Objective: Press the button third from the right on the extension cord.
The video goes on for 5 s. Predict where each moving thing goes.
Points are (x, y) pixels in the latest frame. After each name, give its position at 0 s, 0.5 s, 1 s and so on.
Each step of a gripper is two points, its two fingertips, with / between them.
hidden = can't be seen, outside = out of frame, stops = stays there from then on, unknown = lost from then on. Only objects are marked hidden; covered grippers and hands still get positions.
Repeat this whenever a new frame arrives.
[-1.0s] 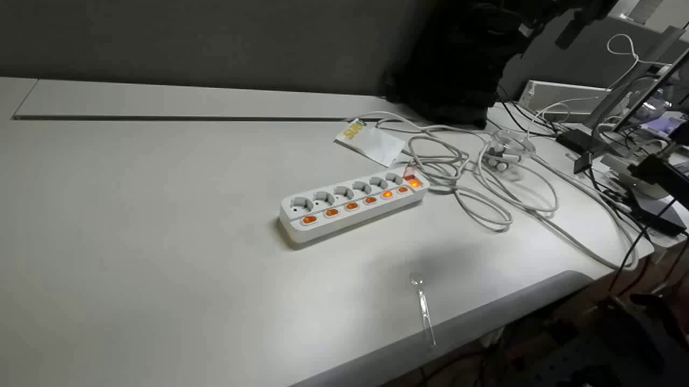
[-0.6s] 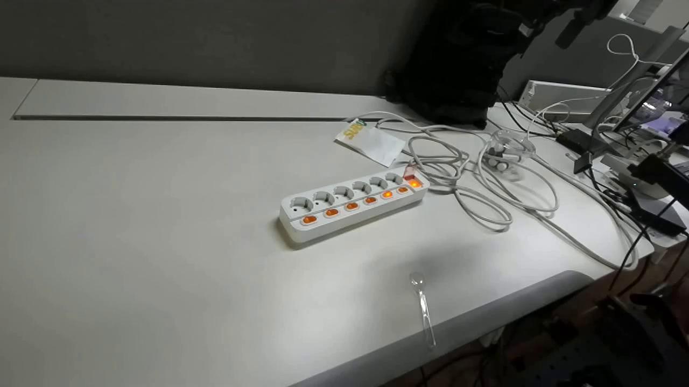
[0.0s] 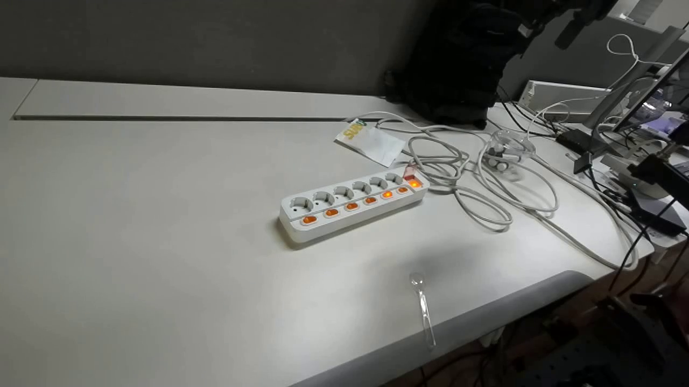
black robot gripper: (516, 51)/(560, 46) (470, 76)/(506, 66) (421, 126)/(426, 128) (415, 159)/(420, 161) (409, 174)/(414, 177) (404, 178)/(409, 180) (389, 193)/(394, 196) stops

